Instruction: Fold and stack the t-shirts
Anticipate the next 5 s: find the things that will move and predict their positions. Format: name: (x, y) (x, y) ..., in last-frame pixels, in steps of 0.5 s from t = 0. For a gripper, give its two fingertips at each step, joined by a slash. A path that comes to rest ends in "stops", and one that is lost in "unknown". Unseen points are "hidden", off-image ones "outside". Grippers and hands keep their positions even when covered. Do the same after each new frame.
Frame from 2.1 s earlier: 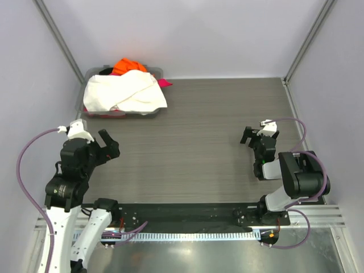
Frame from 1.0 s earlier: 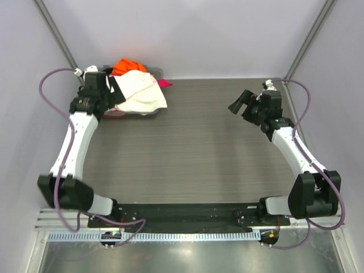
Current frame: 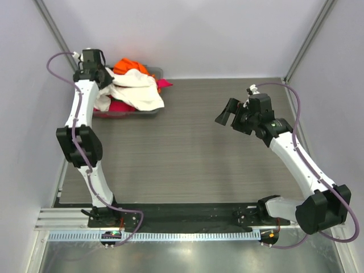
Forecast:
white t-shirt with red print: (129, 90) (156, 85) (207, 143) (207, 143) (207, 143) (207, 143) (207, 143) (207, 143) (214, 141) (226, 138) (226, 143)
clear plastic bin of clothes: (120, 93) (120, 93) (120, 93) (118, 93) (107, 93) stops
robot's left gripper: (109, 82)/(110, 82) (157, 53)/(158, 53) (155, 106)/(175, 102) (171, 101)/(188, 98) (154, 100)/(169, 94) (144, 109)/(162, 103) (134, 133)/(153, 126) (132, 141)/(150, 134) (139, 146)/(158, 140) (165, 158)/(182, 155) (176, 146)/(189, 144)
robot's right gripper: (217, 120)/(233, 126) (242, 106)/(260, 116) (256, 112)/(275, 126) (245, 121)/(264, 132) (231, 139)/(250, 147) (225, 163)/(239, 168) (220, 178)/(233, 184) (221, 178)/(227, 181) (232, 140)/(232, 140) (278, 138)/(279, 139) (269, 160)/(270, 160)

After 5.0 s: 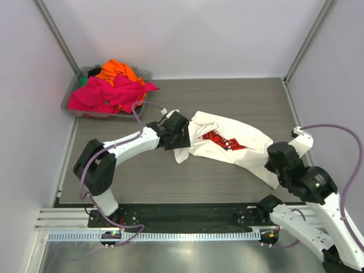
white t-shirt with red print: (226, 143) (225, 144) (225, 144) (223, 139) (219, 137) (218, 139) (219, 148) (195, 156) (192, 157) (193, 156) (207, 144)
robot's left gripper: (175, 147)/(188, 145) (165, 145)/(178, 142) (177, 143)/(178, 143) (165, 123)/(165, 122) (136, 123)/(137, 123) (85, 84)/(85, 84) (125, 55)/(125, 55) (131, 110)/(147, 101) (126, 132)/(144, 123) (146, 138)/(164, 132) (164, 119)/(180, 113)
robot's right gripper: (271, 158)/(271, 158) (262, 159)/(262, 160) (259, 158)/(259, 158) (264, 141)/(264, 141) (291, 129)/(291, 129) outside (354, 54)/(355, 54) (245, 91)/(264, 91) (230, 110)/(248, 116) (225, 122)/(241, 129) (241, 106)/(256, 115)

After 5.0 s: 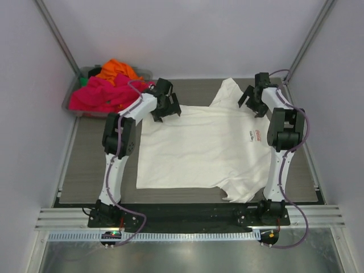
white t-shirt with red print: (207, 144) (210, 133) (210, 133) (210, 133) (210, 133) (211, 133) (211, 134) (212, 133) (212, 133) (209, 129) (210, 126)
robot's left gripper: (163, 121)/(179, 115) (169, 110)/(183, 102) (155, 112)/(172, 103) (144, 163)/(161, 155) (146, 163)/(163, 155) (143, 164)/(159, 156) (141, 167)/(153, 159) (143, 166)/(143, 165) (140, 160)/(140, 160) (141, 148)/(141, 148) (146, 128)/(146, 128)
robot's right gripper: (241, 108)/(255, 116) (243, 99)/(258, 106) (233, 115)/(253, 122) (236, 177)/(248, 183) (235, 183)/(239, 185) (245, 175)/(245, 175) (257, 173)/(257, 173) (266, 166)/(266, 166) (268, 164)/(268, 164) (264, 147)/(264, 147) (271, 129)/(271, 129)

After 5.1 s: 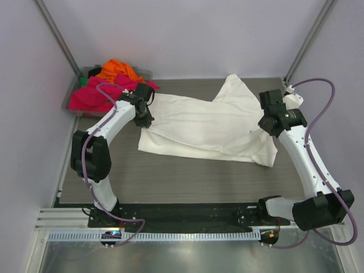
white t-shirt with red print: (210, 125) (210, 125) (210, 125) (210, 125) (211, 124) (213, 117) (213, 125) (209, 148) (208, 152) stops
robot's left gripper: (147, 127)/(147, 127) (144, 126)/(145, 126) (129, 144)/(147, 135) (136, 157)/(151, 147) (140, 149)/(152, 140) (149, 141)/(149, 140) (141, 135)/(141, 135) (138, 174)/(138, 174) (125, 168)/(137, 155) (116, 154)/(133, 145) (106, 154)/(125, 146)
robot's right gripper: (270, 127)/(270, 127) (266, 122)/(267, 122) (268, 135)/(280, 147) (258, 159)/(264, 169) (261, 154)/(266, 161) (266, 151)/(267, 151) (283, 137)/(283, 137) (275, 161)/(282, 176) (270, 136)/(280, 153) (219, 99)/(231, 105) (206, 100)/(218, 104)

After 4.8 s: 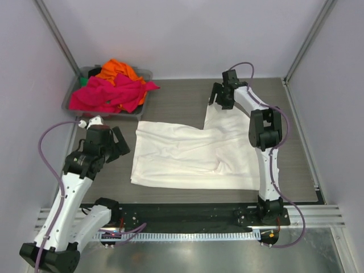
white t-shirt with red print: (208, 152) (208, 152) (214, 141) (213, 139) (213, 139) (213, 139) (213, 139) (213, 139) (213, 139) (212, 141) (211, 143)
robot's left gripper: (109, 155)/(127, 146) (106, 155)/(124, 146) (106, 155)/(124, 146) (106, 155)/(124, 146) (106, 155)/(124, 146) (106, 154)/(123, 146) (106, 154)/(123, 146) (106, 155)/(124, 146) (113, 147)/(129, 140) (150, 102)/(163, 98) (155, 108)/(166, 103)
robot's right gripper: (210, 104)/(222, 108) (201, 96)/(213, 100) (233, 83)/(245, 89) (221, 84)/(234, 90) (228, 90)/(241, 96) (225, 93)/(234, 97) (225, 90)/(233, 94) (226, 92)/(228, 92) (234, 93)/(234, 93) (242, 107)/(242, 107) (242, 120)/(242, 120)

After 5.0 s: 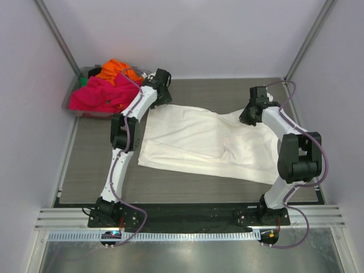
white t-shirt with red print: (210, 143) (210, 144) (210, 144) (210, 146) (210, 148) (210, 151) (210, 153) (210, 153) (213, 148) (211, 144) (210, 141)
robot's left gripper: (155, 108)/(166, 103) (159, 105)/(166, 102) (160, 103)/(160, 103) (158, 111)/(158, 111) (153, 114)/(153, 114) (151, 123)/(151, 123) (140, 144)/(154, 138) (153, 131)/(166, 128) (160, 149)/(172, 146) (203, 182)/(216, 178) (204, 184)/(219, 180)
robot's right gripper: (242, 121)/(242, 121) (242, 128)/(242, 128) (244, 127)/(244, 127) (250, 122)/(250, 122) (253, 139)/(254, 139) (256, 149)/(256, 149) (247, 157)/(262, 170) (239, 149)/(252, 160) (242, 137)/(255, 147) (207, 93)/(218, 100) (197, 90)/(208, 96)

